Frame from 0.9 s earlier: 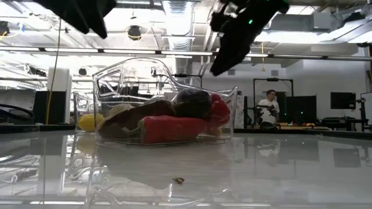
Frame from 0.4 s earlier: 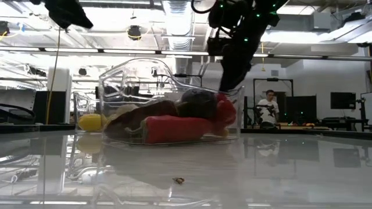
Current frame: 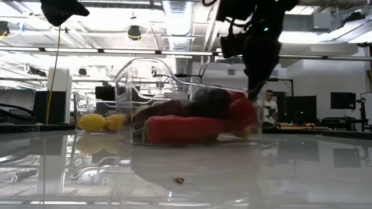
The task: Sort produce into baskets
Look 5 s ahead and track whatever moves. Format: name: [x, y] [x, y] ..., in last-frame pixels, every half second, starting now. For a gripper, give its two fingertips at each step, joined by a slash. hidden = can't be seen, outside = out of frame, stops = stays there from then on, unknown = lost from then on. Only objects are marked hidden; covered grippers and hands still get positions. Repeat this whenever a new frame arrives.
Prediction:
clear plastic basket of vegetables: [188, 109] [201, 108] [195, 108] [190, 108] stops
robot's left gripper: [88, 13]/outside outside outside [88, 13]/[85, 8] [90, 32]/[87, 27] [94, 37]/[94, 32] [98, 42]/[99, 38] [100, 62]/[100, 59] [97, 69]/[99, 66] stops
robot's right gripper: [250, 100]/[251, 102] [265, 93]/[270, 99] [249, 22]/[251, 35] [275, 23]/[275, 37] [290, 29]/[290, 42] [292, 40]/[293, 51] [288, 58]/[290, 67] [283, 65]/[285, 73] stops

